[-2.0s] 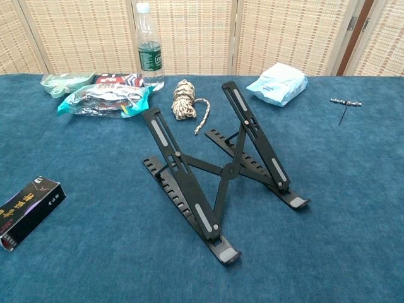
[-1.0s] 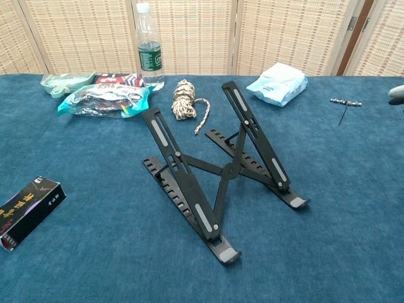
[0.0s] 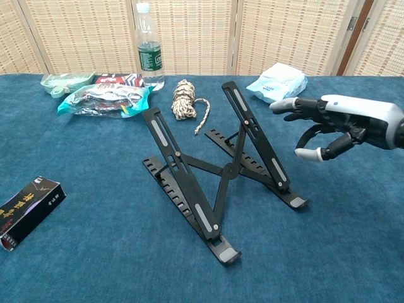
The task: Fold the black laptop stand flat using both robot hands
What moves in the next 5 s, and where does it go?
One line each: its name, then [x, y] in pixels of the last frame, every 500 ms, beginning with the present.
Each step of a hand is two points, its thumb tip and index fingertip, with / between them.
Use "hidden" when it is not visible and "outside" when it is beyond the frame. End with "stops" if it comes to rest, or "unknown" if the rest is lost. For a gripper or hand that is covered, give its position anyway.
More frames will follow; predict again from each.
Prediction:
black laptop stand: [220, 175] [217, 178] [211, 188] [203, 201] [198, 208] [197, 209] [191, 211] [185, 224] [194, 234] [198, 237] [198, 237]
right robot hand: [295, 152]/[270, 107] [273, 166]/[254, 113] [259, 180]/[246, 120] [262, 188]/[249, 122] [288, 175]/[266, 111] [258, 156]/[237, 101] [239, 142]/[208, 87] [280, 160]/[215, 80] [345, 202]/[247, 95] [351, 210]/[250, 96] [309, 215]/[224, 107]

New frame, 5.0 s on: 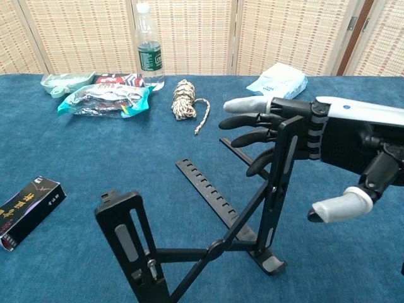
black laptop stand: [198, 237] [199, 237] [203, 242] [206, 244] [205, 244] [205, 244] [205, 244] [205, 244] [206, 243] [203, 241] [202, 240]
left robot hand: outside outside outside outside outside [0, 251]/[50, 190] [3, 284]/[79, 226] [9, 302]/[94, 259] [25, 302]/[109, 271] [38, 302]/[120, 278] [49, 302]/[131, 290]
right robot hand: [309, 215]/[224, 107] [293, 223]/[223, 133] [289, 224]/[230, 146] [288, 222]/[231, 147] [283, 207]/[228, 132] [282, 188]/[230, 114] [280, 177]/[231, 106] [278, 174]/[229, 102] [280, 172]/[232, 102] [274, 165]/[229, 95] [263, 158]/[224, 91]

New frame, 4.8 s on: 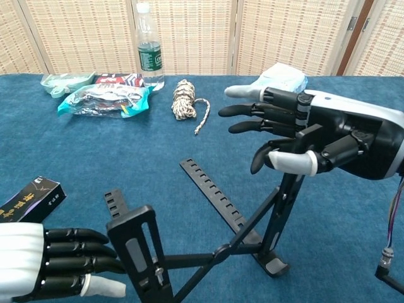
black laptop stand: [202, 240] [202, 240] [202, 240] [200, 234] [196, 229] [189, 222] [186, 233] stops
left robot hand: [41, 302]/[124, 290] [60, 302]/[143, 290] [66, 302]/[150, 302] [29, 256]/[116, 223] [0, 213]/[85, 155] [1, 191]/[69, 133] [14, 187]/[83, 129] [66, 205]/[133, 150] [100, 210]/[162, 163] [97, 213]/[155, 167] [110, 207]/[162, 162]
right robot hand: [265, 160]/[225, 92] [260, 156]/[223, 89] [255, 155]/[220, 88] [246, 145]/[218, 82] [233, 135]/[212, 75] [208, 122]/[196, 62] [231, 104]/[208, 22] [294, 105]/[257, 6] [302, 110]/[266, 10] [311, 112]/[272, 11] [315, 111]/[276, 8]

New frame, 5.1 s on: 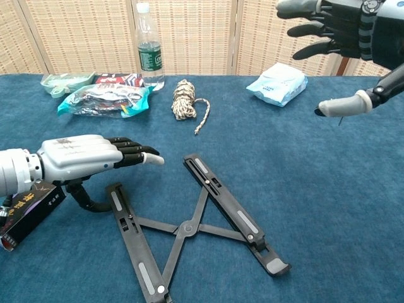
black laptop stand: [188, 230] [211, 231] [211, 231] [211, 231] [211, 231] [211, 231] [210, 231] [208, 231] [199, 232] [195, 231] [190, 230]
left robot hand: [112, 206]/[163, 162] [135, 200]/[182, 154] [134, 198]/[181, 151] [135, 198]/[182, 151] [133, 199]/[180, 151] [132, 200]/[178, 153] [135, 202]/[182, 155] [136, 203]/[183, 155] [138, 201]/[186, 153] [141, 200]/[190, 155] [143, 202]/[194, 156]
right robot hand: [316, 110]/[277, 7] [315, 145]/[262, 35] [322, 210]/[249, 134] [308, 233]/[236, 168] [300, 242]/[230, 182] [297, 244]/[227, 185] [289, 244]/[220, 185] [289, 240]/[220, 181] [265, 243]/[194, 182] [250, 239]/[181, 178] [237, 234]/[168, 175]

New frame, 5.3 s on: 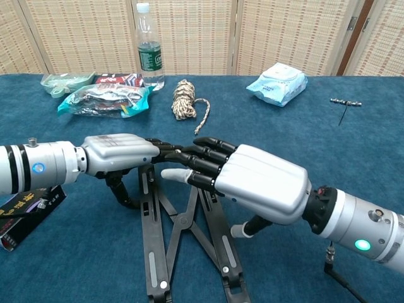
black laptop stand: [186, 229] [184, 228] [183, 227] [183, 227] [183, 227] [183, 227] [181, 227] [179, 227] [172, 225] [165, 221] [163, 214]
left robot hand: [141, 205]/[195, 156] [140, 196]/[192, 148] [136, 176]/[180, 128] [99, 146]/[135, 90] [79, 136]/[112, 80] [70, 135]/[100, 78] [65, 135]/[95, 80] [64, 135]/[93, 79] [63, 136]/[92, 80] stops
right robot hand: [231, 232]/[162, 174] [230, 224]/[159, 168] [237, 213]/[164, 158] [253, 229]/[156, 190] [252, 245]/[148, 232] [236, 250]/[139, 248] [227, 249]/[131, 249] [226, 250]/[130, 249] [212, 247]/[126, 245] [195, 239]/[126, 237] [186, 229]/[134, 226]

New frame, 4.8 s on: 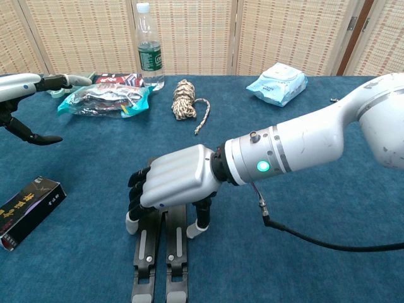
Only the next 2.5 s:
black laptop stand: [162, 217] [165, 208] [165, 199] [166, 206] stops
left robot hand: [62, 139]/[91, 83] [63, 140]/[92, 83] [62, 138]/[91, 82] [64, 136]/[94, 80] [44, 124]/[71, 64] outside
right robot hand: [188, 234]/[131, 232] [182, 221]/[138, 218] [182, 208]/[136, 203] [193, 193]/[126, 177] [287, 127]/[229, 83] outside

